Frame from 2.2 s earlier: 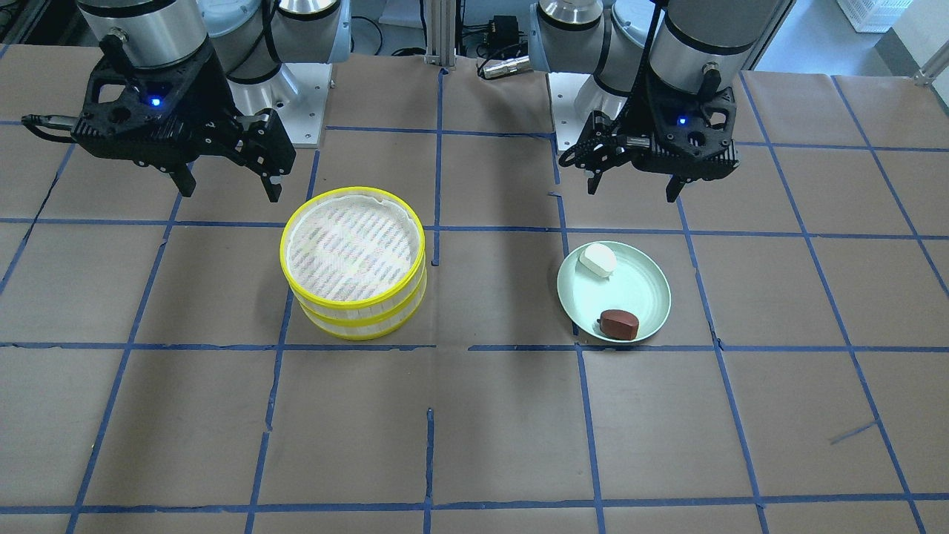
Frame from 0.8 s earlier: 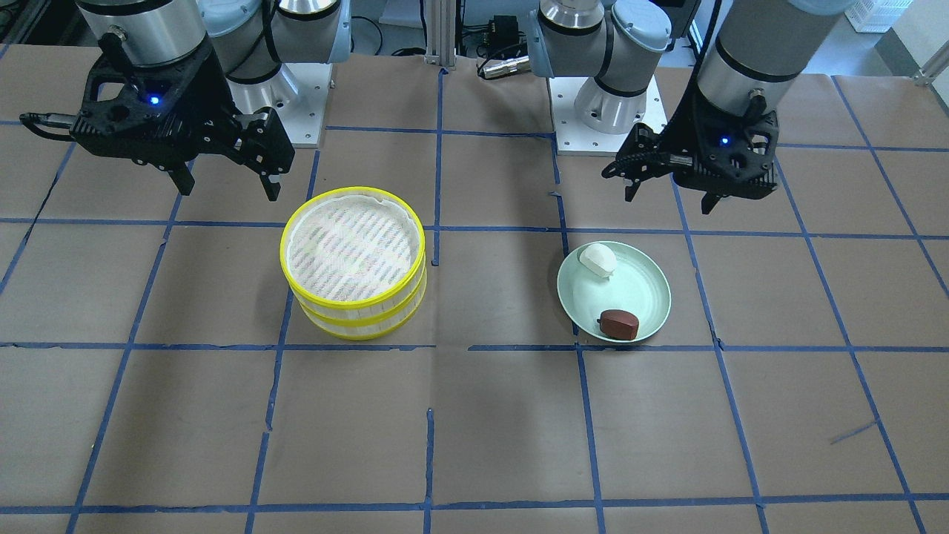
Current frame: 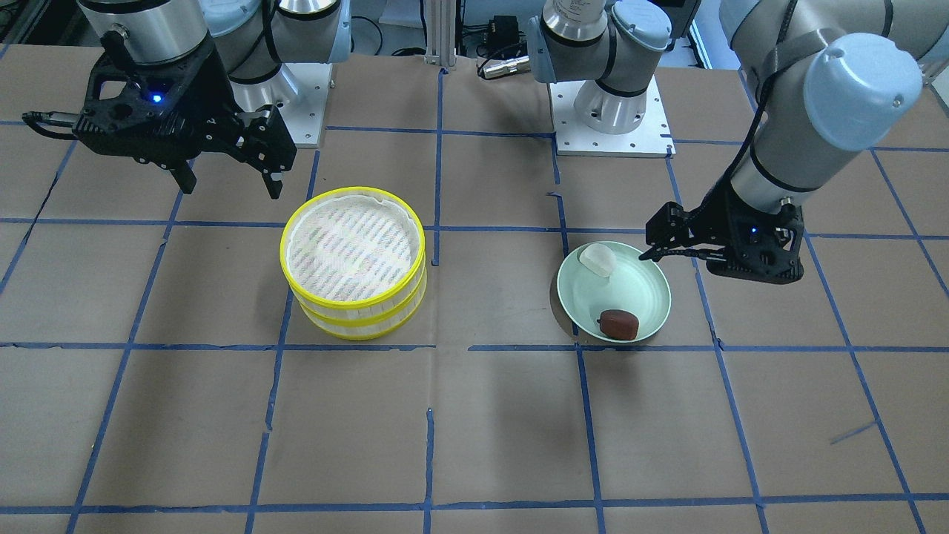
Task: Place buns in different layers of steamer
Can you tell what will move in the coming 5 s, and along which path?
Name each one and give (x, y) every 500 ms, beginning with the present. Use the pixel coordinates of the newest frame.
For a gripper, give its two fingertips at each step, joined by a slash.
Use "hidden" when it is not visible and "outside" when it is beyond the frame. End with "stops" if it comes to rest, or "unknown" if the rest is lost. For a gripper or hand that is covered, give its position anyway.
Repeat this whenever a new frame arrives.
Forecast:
white bun: (598, 260) (598, 260) (598, 260) (598, 260) (598, 260) (598, 260) (599, 259) (604, 258) (585, 259) (559, 261) (534, 262)
yellow-rimmed steamer layer: (353, 255) (353, 255) (353, 255) (353, 255) (353, 255) (353, 255) (353, 255) (353, 255) (343, 257) (331, 260) (319, 262)
robot's left gripper: (724, 279)/(661, 272) (701, 297)/(644, 292) (643, 265)/(593, 264) (622, 256)/(576, 256) (618, 253)/(573, 253) (612, 251)/(573, 250) (602, 252)/(585, 252) (606, 252)/(603, 253) (580, 252)/(577, 252) (560, 251)/(558, 251) (537, 247)/(534, 247)
robot's right gripper: (274, 192)/(195, 188) (275, 192)/(196, 189) (276, 192)/(197, 188) (278, 193)/(200, 190) (298, 216)/(230, 213) (312, 245)/(253, 241) (307, 254)/(254, 250) (301, 254)/(263, 250) (295, 252)/(272, 250) (282, 249)/(277, 249) (261, 249)/(256, 248)

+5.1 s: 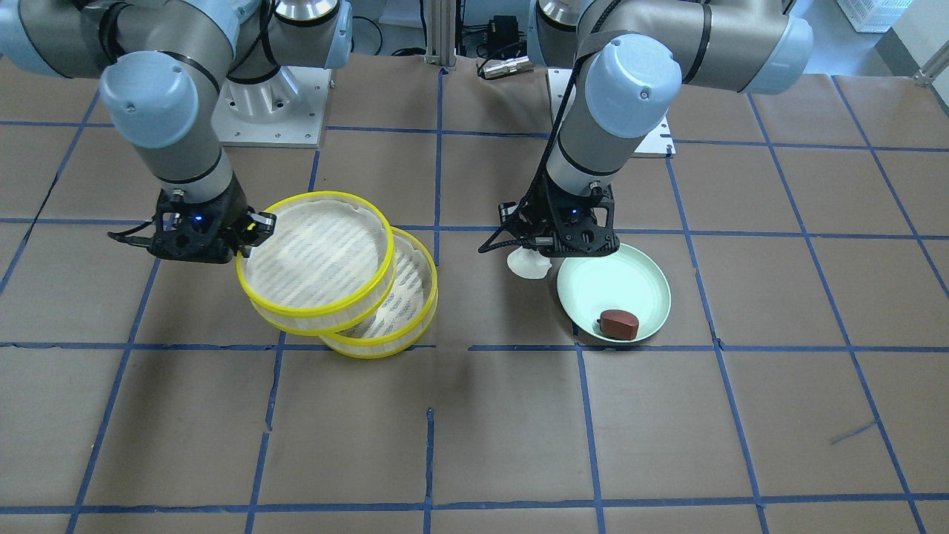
white bun: (528, 263) (479, 269) (430, 274) hidden hidden hidden hidden hidden hidden hidden hidden
yellow-rimmed steamer layer: (316, 263) (253, 264) (191, 265) (182, 268) (226, 273) (269, 278) (334, 275) (363, 272) stops
robot's left gripper: (531, 246)/(528, 246) (490, 248)/(488, 248) (418, 269)/(416, 269) (402, 252)/(377, 256) (471, 252)/(414, 253) (616, 267)/(558, 262) (665, 306)/(613, 303) (649, 315)/(600, 312) (650, 308)/(602, 307) (648, 311)/(605, 310) (639, 317)/(615, 317)
robot's right gripper: (246, 251)/(240, 250) (145, 255)/(139, 254) (92, 254)/(86, 254) (87, 254)/(81, 254) (90, 255)/(84, 254) (171, 268)/(165, 268) (274, 272)/(268, 272) (290, 271)/(285, 271) stops

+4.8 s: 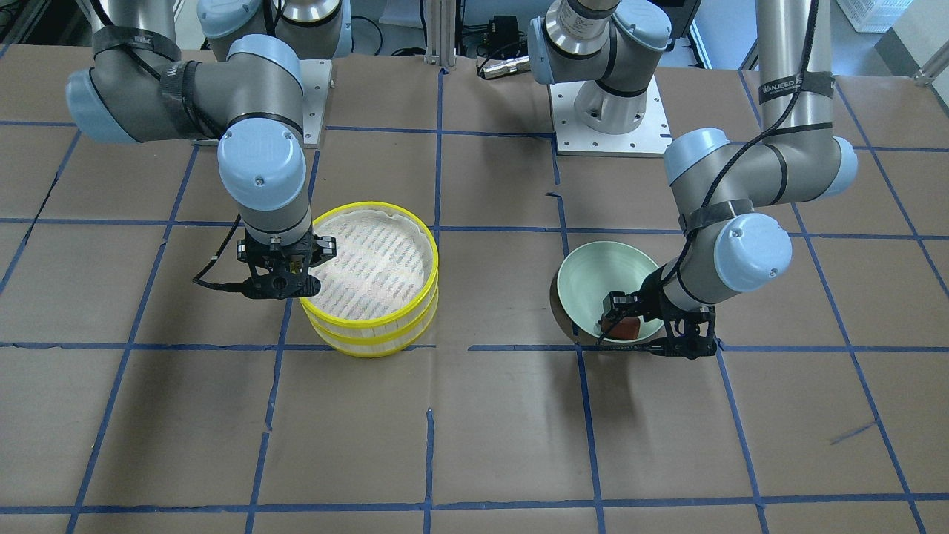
brown bun: (623, 325) (597, 317) (570, 309) (532, 301) (454, 295) (377, 289) (381, 292) stops
robot's left gripper: (643, 315)/(611, 316) (631, 318)/(623, 318) (626, 312)/(624, 312) (528, 281)/(526, 281) (409, 243)/(408, 243) (401, 247)/(372, 248) (457, 260)/(396, 250) (592, 245)/(530, 232) (684, 164)/(618, 160) (692, 154)/(626, 152) (695, 152)/(629, 149)
robot's right gripper: (296, 268)/(290, 268) (299, 266)/(278, 267) (298, 234)/(235, 234) (282, 166)/(205, 168) (254, 171)/(173, 171) (251, 172)/(171, 171) (251, 172)/(171, 171) (251, 172)/(170, 172) (245, 177)/(162, 175) (247, 186)/(166, 184) (247, 187)/(167, 183)

